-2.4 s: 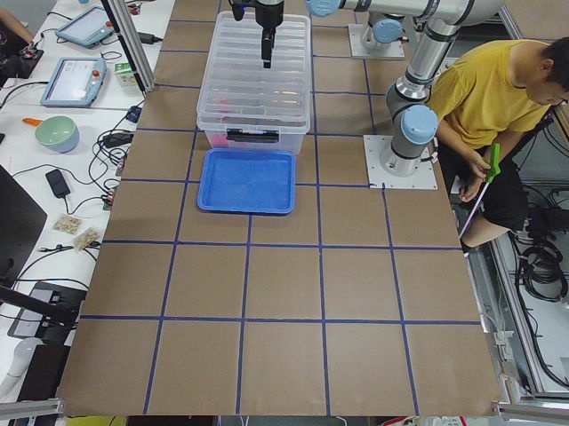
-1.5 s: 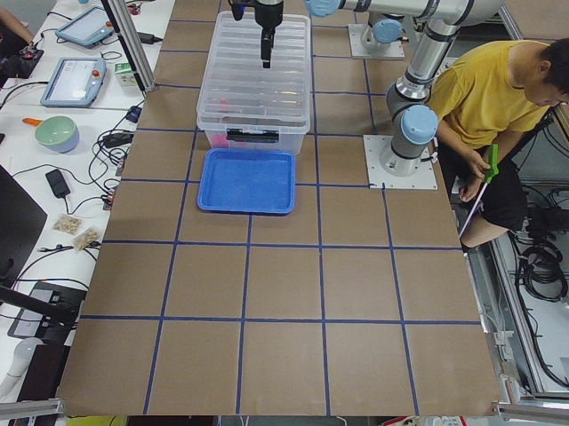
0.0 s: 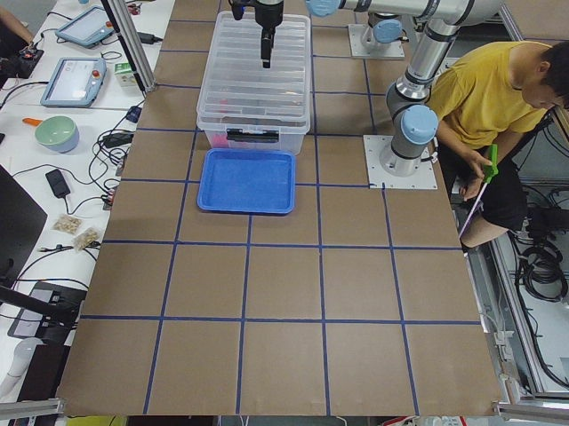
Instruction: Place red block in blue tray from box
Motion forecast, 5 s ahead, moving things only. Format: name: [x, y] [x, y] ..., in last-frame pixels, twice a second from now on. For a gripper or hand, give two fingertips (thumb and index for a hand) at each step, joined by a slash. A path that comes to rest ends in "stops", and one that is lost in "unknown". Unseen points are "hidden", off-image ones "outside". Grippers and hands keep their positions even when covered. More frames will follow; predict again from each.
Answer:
clear plastic box lid: [258, 67] [258, 67] [258, 64] [258, 60] [259, 56] [259, 50] [260, 44] [261, 39] stops
human hand on the left: [492, 163]/[484, 177] [493, 160]/[484, 177] [494, 159]/[483, 176] [495, 158]/[482, 175] [496, 157]/[481, 174] [499, 153]/[485, 170] [503, 150]/[490, 167] [504, 148]/[491, 165] [503, 149]/[485, 167] stops
robot's left gripper: [266, 69]/[269, 51] [266, 69]/[269, 51] [266, 69]/[269, 51] [266, 69]/[269, 51] [266, 69]/[269, 51] [266, 69]/[269, 51] [266, 69]/[269, 51] [266, 69]/[269, 51] [266, 69]/[269, 51] [267, 69]/[270, 51] [269, 86]/[272, 68]
robot's right gripper: [272, 25]/[274, 14] [272, 26]/[273, 16] [271, 24]/[272, 14] [271, 23]/[270, 12] [271, 20]/[270, 9] [271, 14]/[270, 3] [272, 9]/outside [273, 6]/outside [273, 4]/outside outside outside

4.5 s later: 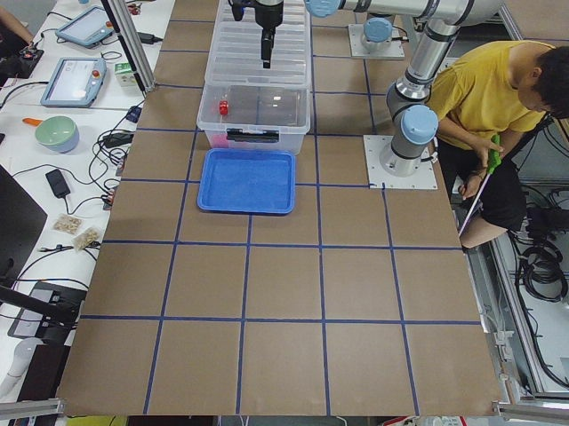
robot's left gripper: [267, 69]/[269, 51] [270, 84]/[273, 66] [264, 111]/[267, 93] [265, 116]/[269, 99] [263, 122]/[267, 105] [265, 127]/[268, 110] [267, 130]/[271, 113] [270, 133]/[273, 115] [270, 135]/[273, 118] [271, 137]/[273, 120] [272, 139]/[274, 126]

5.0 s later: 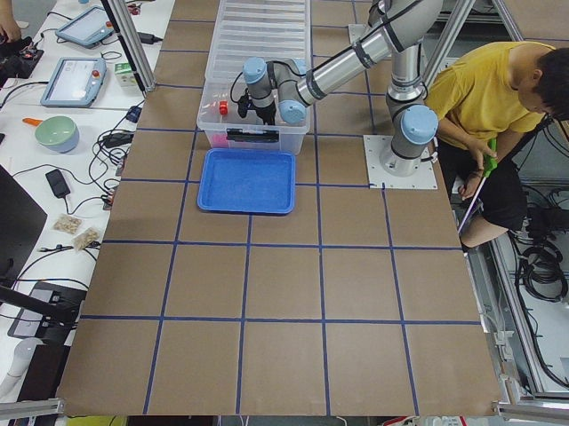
red block: hidden hidden [252, 119] [240, 109] [234, 129] [233, 158] [235, 173] [244, 185] stops
human hand on the right: [461, 188]/[463, 199] [461, 188]/[463, 199] [461, 188]/[463, 199] [461, 188]/[464, 199] [472, 186]/[475, 196] [502, 171]/[506, 179] [558, 129]/[567, 134] [557, 130]/[565, 137] [514, 157]/[513, 167] [498, 166]/[493, 178] [497, 165]/[491, 177]
robot's left gripper: [272, 139]/[274, 127] [270, 138]/[271, 131] [262, 122]/[263, 115] [250, 106]/[251, 99] [242, 139]/[245, 131] [242, 172]/[245, 164] [242, 182]/[245, 174] [238, 183]/[245, 166] [234, 143]/[242, 123] [246, 84]/[252, 65] [261, 66]/[268, 50]

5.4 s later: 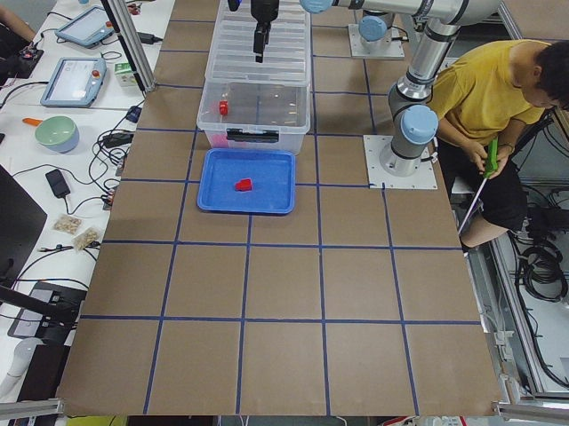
clear plastic box lid: [261, 35] [261, 35] [261, 35] [261, 37] [260, 43] [259, 53] [258, 63] [258, 67] stops
human hand on the right: [496, 163]/[490, 177] [496, 163]/[489, 177] [496, 163]/[489, 177] [496, 164]/[489, 177] [497, 158]/[492, 171] [500, 143]/[501, 153] [499, 140]/[501, 150] [500, 142]/[501, 151] [503, 143]/[503, 151] [502, 142]/[503, 151] [498, 140]/[501, 151]
robot's right gripper: outside outside outside [281, 1]/outside [280, 7]/outside [277, 15]/[279, 4] [277, 23]/[279, 12] [275, 22]/[277, 10] outside outside outside

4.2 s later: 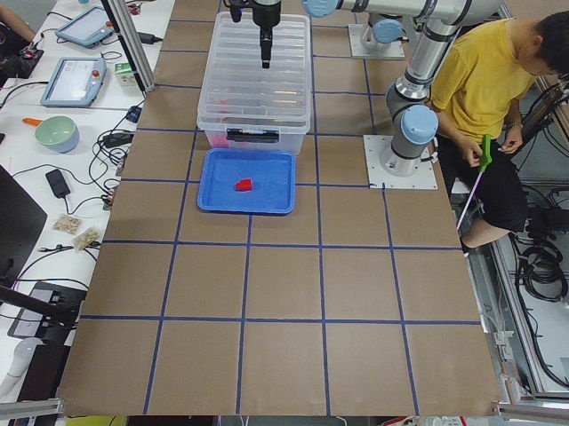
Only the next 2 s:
human hand on the right: [504, 143]/[503, 151] [501, 141]/[502, 151] [497, 139]/[501, 151] [493, 138]/[498, 152] [490, 136]/[492, 154]

